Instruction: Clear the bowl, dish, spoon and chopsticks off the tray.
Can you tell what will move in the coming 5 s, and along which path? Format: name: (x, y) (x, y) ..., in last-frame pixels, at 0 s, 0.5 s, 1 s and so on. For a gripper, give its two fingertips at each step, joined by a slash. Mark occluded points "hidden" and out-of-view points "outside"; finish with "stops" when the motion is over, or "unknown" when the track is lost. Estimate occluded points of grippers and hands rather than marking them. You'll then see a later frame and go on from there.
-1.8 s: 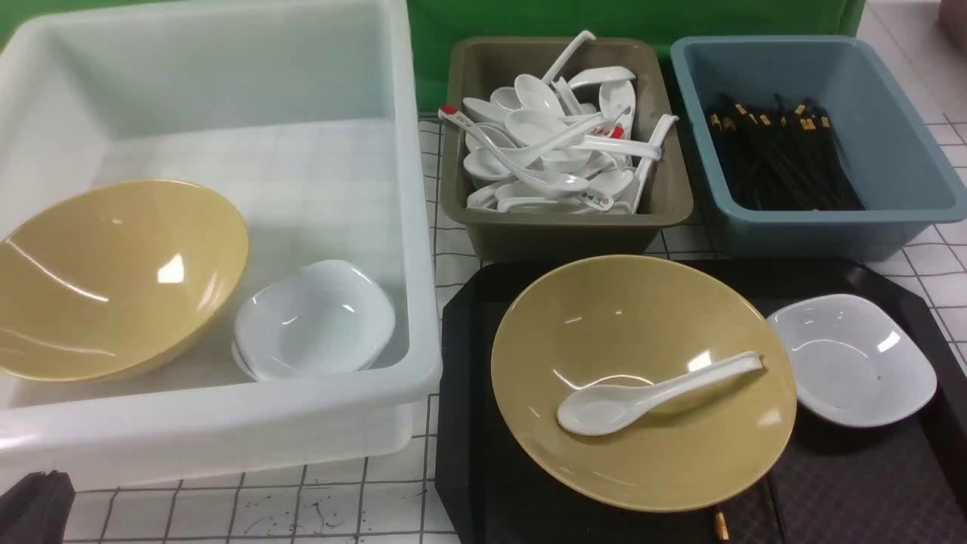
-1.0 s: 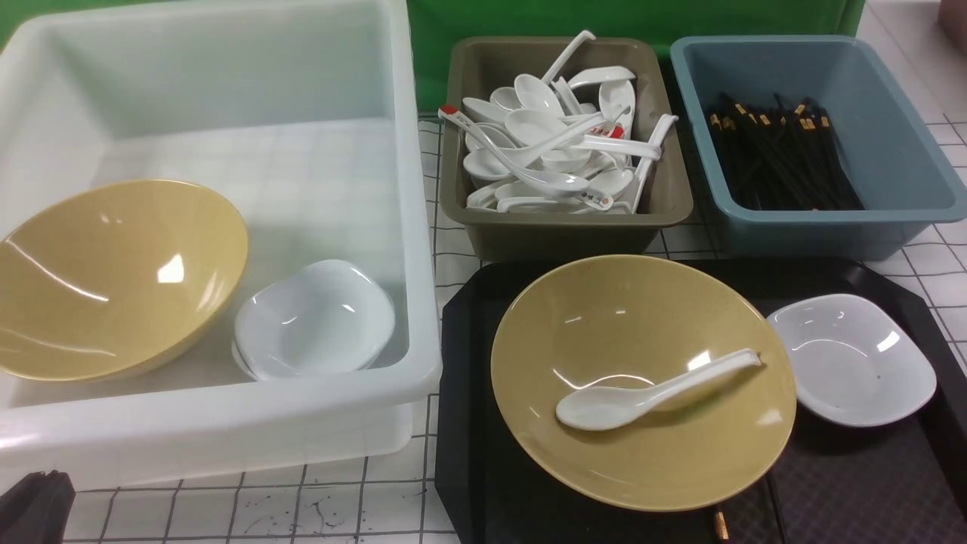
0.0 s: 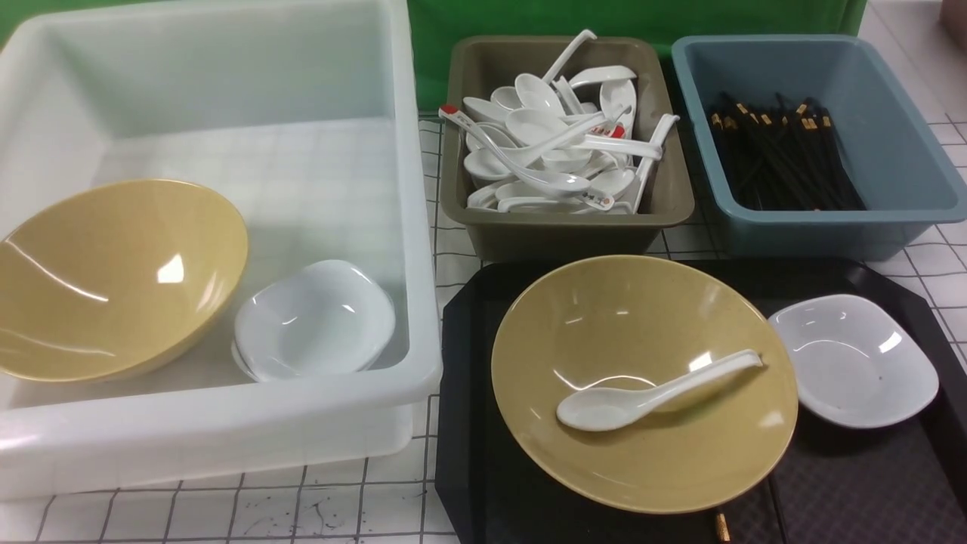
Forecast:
white soup spoon: (653, 393) (653, 393) (653, 393) (653, 393) (653, 394) (617, 302) (582, 210) (553, 137) stops
large yellow bowl: (644, 382) (644, 382) (644, 382) (644, 382) (644, 382) (644, 382) (644, 382) (644, 382) (644, 382) (654, 372) (388, 247)
robot's left gripper: outside outside (415, 226)/(415, 226) (634, 318)/(650, 347) (657, 377)/(673, 412) (698, 242)/(704, 250) (589, 64)/(609, 81) (508, 204)/(551, 221) (517, 324)/(550, 344) (580, 314)/(582, 316) (464, 108)/(466, 108)
robot's right gripper: outside outside outside (934, 416)/(939, 413) (930, 409)/(935, 407) (930, 407)/(936, 404) (928, 405)/(934, 402) (925, 413)/(931, 410) (901, 425)/(907, 421) stops

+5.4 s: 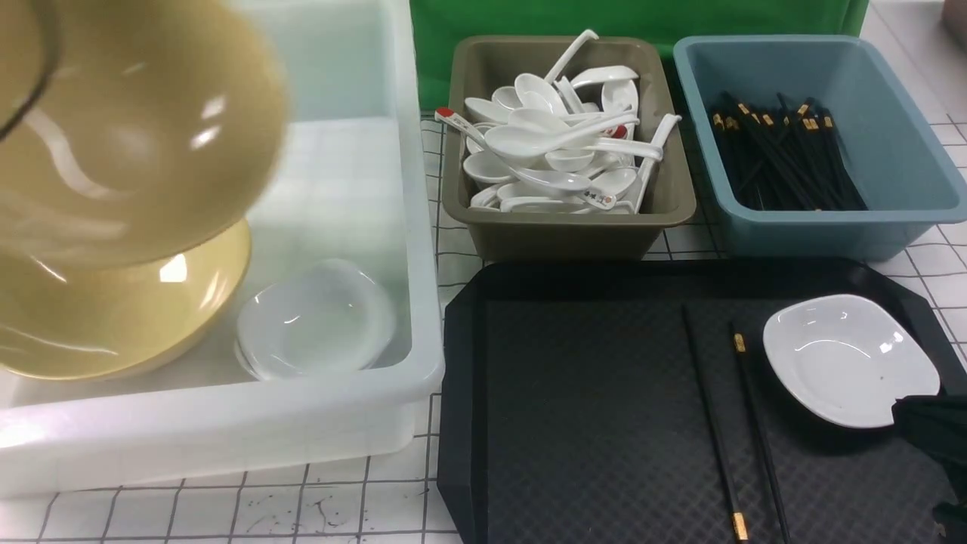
large yellow bowl: (121, 124) (105, 216) (136, 264) (136, 261) (136, 261) (136, 261) (136, 261) (136, 261) (134, 260) (123, 256) (122, 255)
small white dish: (851, 360) (851, 360) (851, 360) (847, 362) (837, 370) (824, 376) (791, 352) (671, 243) (340, 210) (316, 295) (317, 316)
black chopstick with gold band: (759, 437) (759, 437) (759, 437) (758, 437) (758, 437) (752, 436) (728, 435) (708, 433) stops
black chopstick with gold band: (712, 423) (712, 423) (712, 423) (712, 423) (712, 423) (711, 423) (704, 423) (681, 425) stops
robot's left gripper: outside outside outside outside (96, 388)/(97, 389) (95, 354)/(96, 355) stops
robot's right gripper: (901, 419)/(908, 415) (901, 414)/(910, 409) (870, 460)/(889, 451) (886, 403)/(946, 386) (839, 374)/(892, 361) (820, 337)/(872, 325) (819, 369)/(842, 366) (742, 178)/(750, 175) (391, 183)/(400, 179) (356, 264)/(365, 259) (351, 162)/(398, 135)

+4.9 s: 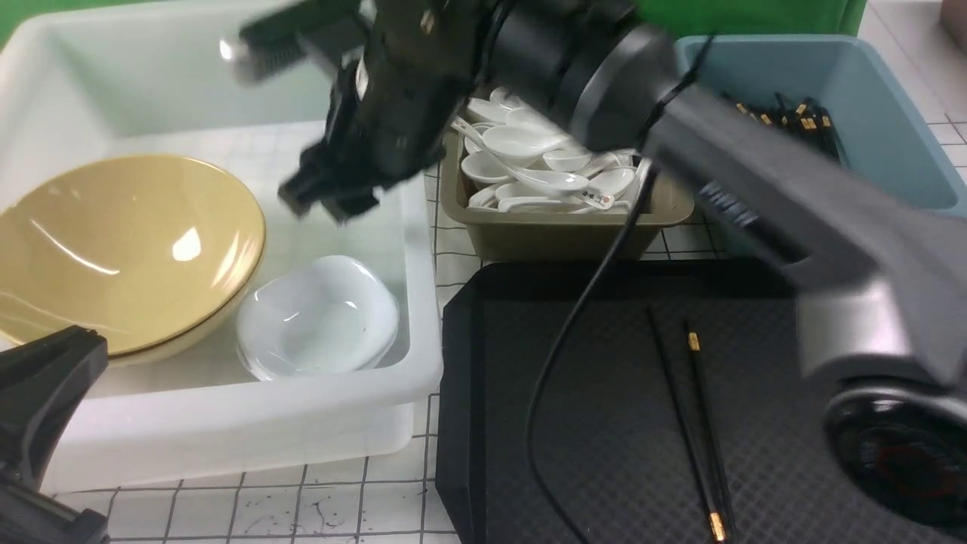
black chopstick with gold band: (710, 432) (717, 434) (724, 436) (730, 436) (734, 435) (724, 444) (760, 212) (777, 175) (784, 160) stops
black chopstick with gold band: (683, 425) (681, 426) (678, 427) (670, 429) (654, 431) (654, 431) (654, 431) (654, 431) (654, 431) (642, 440) (695, 297)
robot's right gripper: (337, 208)/(381, 181) (695, 311)/(735, 290) (694, 428)/(729, 410) (713, 420)/(716, 417) (720, 377)/(727, 372) (686, 422)/(699, 411) (701, 219)/(708, 212) (779, 98)/(798, 96) (703, 357)/(729, 339) (672, 488)/(695, 466) (668, 465)/(675, 457)

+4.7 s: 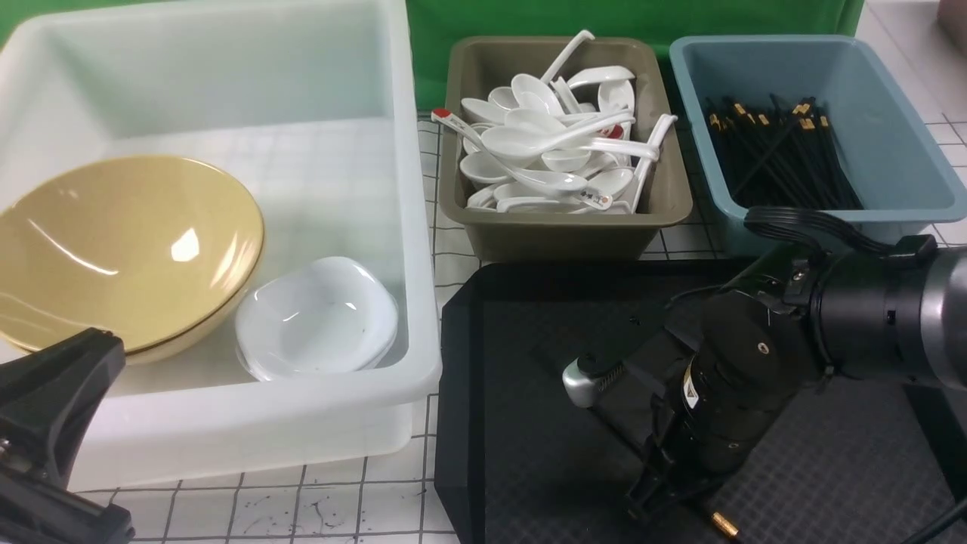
black chopstick with gold band: (635, 446) (735, 198) (765, 154) (772, 159) stops
robot's left gripper: (111, 348)/(111, 348) (111, 348)/(111, 348) (112, 349)/(112, 349) (119, 365)/(119, 365) (119, 365)/(119, 365) (119, 366)/(119, 366) (120, 367)/(120, 367) (121, 369)/(121, 369) (121, 369)/(121, 369) (41, 443)/(41, 443) (71, 498)/(71, 498)
robot's right gripper: (668, 494)/(679, 483) (691, 240)/(699, 233) (783, 107)/(799, 106) outside (949, 174)/(955, 172) (946, 328)/(951, 326) outside outside stops

